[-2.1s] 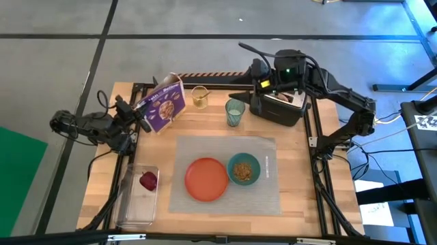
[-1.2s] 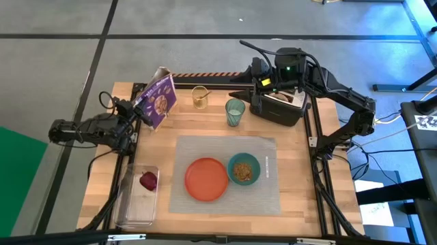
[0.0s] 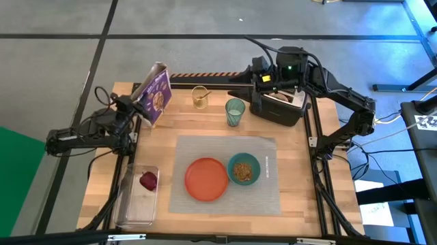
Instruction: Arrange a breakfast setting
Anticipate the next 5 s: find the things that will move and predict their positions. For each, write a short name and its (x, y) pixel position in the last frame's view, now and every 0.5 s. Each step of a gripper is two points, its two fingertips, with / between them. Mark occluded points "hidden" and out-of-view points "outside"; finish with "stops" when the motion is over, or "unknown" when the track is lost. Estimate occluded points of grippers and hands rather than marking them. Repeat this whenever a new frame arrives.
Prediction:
robot's left gripper: (143, 89)/(148, 92) (126, 77)/(136, 81) (156, 68)/(164, 77) (196, 89)/(202, 99) (194, 101)/(200, 110) (193, 101)/(199, 108) (195, 110)/(200, 118) (193, 109)/(199, 117) (193, 113)/(199, 122) (192, 111)/(199, 119) (200, 107)/(205, 116)
robot's right gripper: (228, 92)/(229, 81) (228, 89)/(231, 79) (245, 82)/(252, 75) (278, 86)/(287, 81) (272, 101)/(279, 94) (275, 97)/(282, 89) (270, 101)/(276, 92) (274, 99)/(280, 91) (278, 96)/(282, 91) stops

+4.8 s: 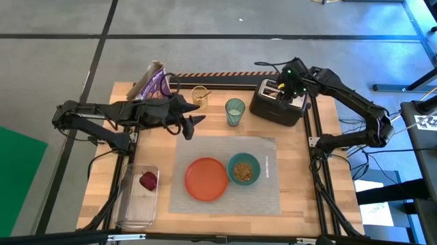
bagel half: (279, 99) (279, 99) (276, 92) (264, 97) (251, 108) (236, 114) (233, 116) (215, 146) (199, 168) stops
robot's left gripper: (200, 107)/(205, 117) (200, 109)/(205, 118) (202, 111)/(208, 120) (212, 108)/(217, 117) (230, 103)/(234, 116) (232, 105)/(233, 113) (232, 114)/(232, 115) (207, 155)/(207, 156) (196, 168)/(196, 169) (197, 169)/(198, 171) (193, 166)/(196, 171)
robot's right gripper: (277, 97)/(282, 91) (277, 100)/(279, 96) (280, 90)/(281, 90) (270, 92)/(270, 91) (258, 101)/(257, 101) (243, 108)/(243, 108) (241, 108)/(241, 106) (249, 103)/(249, 97) stops

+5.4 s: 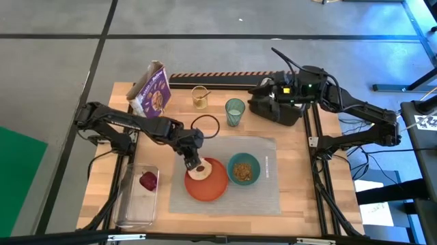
dark red apple: (148, 181) (148, 181) hidden (148, 181) (147, 182) (145, 184) (144, 183) (141, 182) (138, 181) (137, 180) (135, 180)
robot's left gripper: (194, 152)/(197, 159) (172, 153)/(176, 160) (143, 173)/(146, 181) (131, 179)/(140, 182) (139, 172)/(153, 173) (136, 177)/(152, 179) (138, 175)/(152, 181) (141, 173)/(152, 182) (144, 174)/(149, 187) (142, 174)/(143, 189) (144, 173)/(145, 188)

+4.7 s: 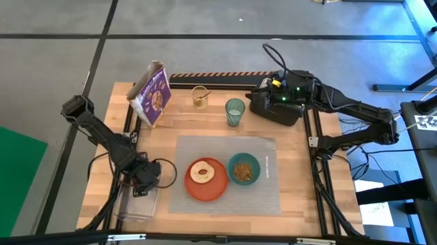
dark red apple: (137, 180) (134, 180) (132, 180) (143, 175) (179, 150) (197, 140) (210, 134) (214, 133) (214, 142) (213, 161) (214, 176)
robot's left gripper: (145, 172)/(146, 187) (143, 173)/(144, 188) (141, 174)/(143, 187) (145, 168)/(147, 182) (180, 141)/(184, 157) (209, 126)/(211, 143) (217, 123)/(220, 139) (218, 125)/(220, 142) (205, 130)/(209, 150) (199, 128)/(204, 147) (195, 120)/(200, 141)
robot's right gripper: (245, 95)/(250, 92) (241, 103)/(247, 99) (240, 101)/(246, 97) (239, 99)/(245, 95) (227, 120)/(226, 111) (218, 133)/(217, 123) (216, 138)/(215, 129) (215, 130)/(215, 130) (216, 134)/(216, 134) (209, 148)/(209, 148) (210, 173)/(210, 173)

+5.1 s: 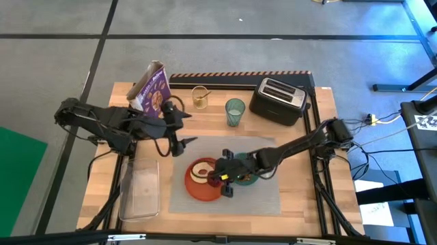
robot's left gripper: (192, 117)/(198, 137) (180, 109)/(186, 130) (170, 113)/(178, 132) (166, 105)/(176, 123) (185, 113)/(190, 126) (207, 99)/(210, 107) (207, 91)/(212, 98) (208, 89)/(211, 94) (210, 91)/(210, 92) (210, 91)/(210, 92) (210, 90)/(213, 96)
robot's right gripper: (210, 176)/(210, 176) (211, 178)/(212, 177) (213, 183)/(216, 173) (211, 147)/(216, 136) (209, 109)/(215, 100) (217, 85)/(221, 77) (228, 64)/(233, 57) (230, 61)/(234, 54) (229, 61)/(233, 53) (230, 62)/(233, 53) (231, 64)/(234, 56)

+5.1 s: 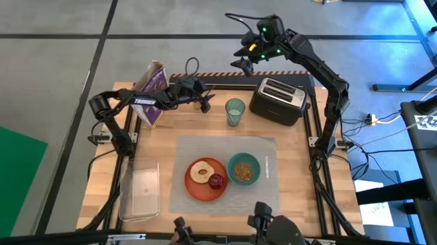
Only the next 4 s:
gold spoon: (206, 95) (205, 95) (202, 94) (200, 94) (202, 110) (205, 125) stops
robot's left gripper: (212, 89)/(215, 95) (213, 89)/(213, 90) (213, 85)/(214, 86) (210, 87)/(210, 88) (209, 120)/(209, 122) (208, 145)/(208, 145) stops
robot's right gripper: (231, 64)/(235, 56) (237, 63)/(240, 55) (236, 63)/(240, 56) (232, 64)/(237, 61) (221, 100)/(226, 97) (208, 119)/(215, 116) (204, 121)/(208, 119) stops

